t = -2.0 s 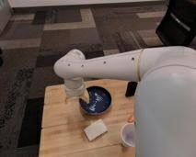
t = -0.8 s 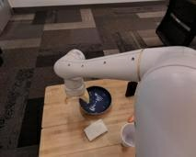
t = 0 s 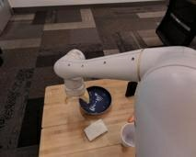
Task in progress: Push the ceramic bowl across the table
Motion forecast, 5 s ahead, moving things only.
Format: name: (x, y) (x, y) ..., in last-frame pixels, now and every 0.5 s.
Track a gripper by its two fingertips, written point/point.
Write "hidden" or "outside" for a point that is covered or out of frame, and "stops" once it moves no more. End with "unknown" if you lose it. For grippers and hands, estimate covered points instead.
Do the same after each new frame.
robot's right gripper: (69, 102)/(88, 100) (69, 102)/(88, 100) (69, 102)/(88, 100) (69, 102)/(88, 100) (69, 102)/(88, 100) (68, 105)/(87, 103) (65, 110)/(85, 108) (67, 116)/(86, 116) (72, 116)/(91, 116) (76, 115)/(95, 116) (81, 116)/(99, 117)

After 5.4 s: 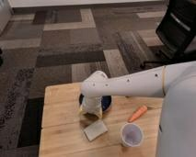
dark blue ceramic bowl: (96, 100) (95, 98) (95, 97) (95, 97) (95, 97) (95, 97) (95, 97) (95, 97) (95, 97) (95, 92) (96, 87)
robot's right gripper: (82, 114)/(100, 115) (85, 110)/(103, 110) (87, 95)/(104, 94) (81, 96)/(99, 94) (78, 103)/(97, 102) (77, 110)/(96, 109) (81, 115)/(99, 115) (83, 115)/(101, 115) (85, 112)/(103, 112) (89, 104)/(106, 103) (91, 96)/(107, 94)

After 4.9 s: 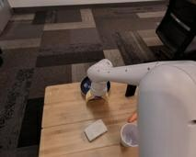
dark blue ceramic bowl: (96, 87) (96, 83) (96, 80) stops
robot's right gripper: (90, 99)/(106, 97) (92, 81)/(107, 78) (90, 77)/(106, 73) (89, 83)/(105, 80) (88, 92)/(105, 89) (92, 94)/(108, 91) (92, 94)/(108, 91) (93, 93)/(109, 91) (94, 92)/(109, 89) (94, 92)/(109, 89) (96, 91)/(111, 88)

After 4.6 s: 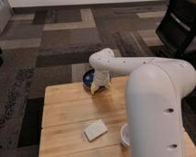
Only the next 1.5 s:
dark blue ceramic bowl: (96, 80) (97, 78) (98, 75) (98, 73)
robot's right gripper: (94, 92)/(110, 89) (96, 90)/(111, 87) (98, 86)/(112, 82) (98, 84)/(112, 81)

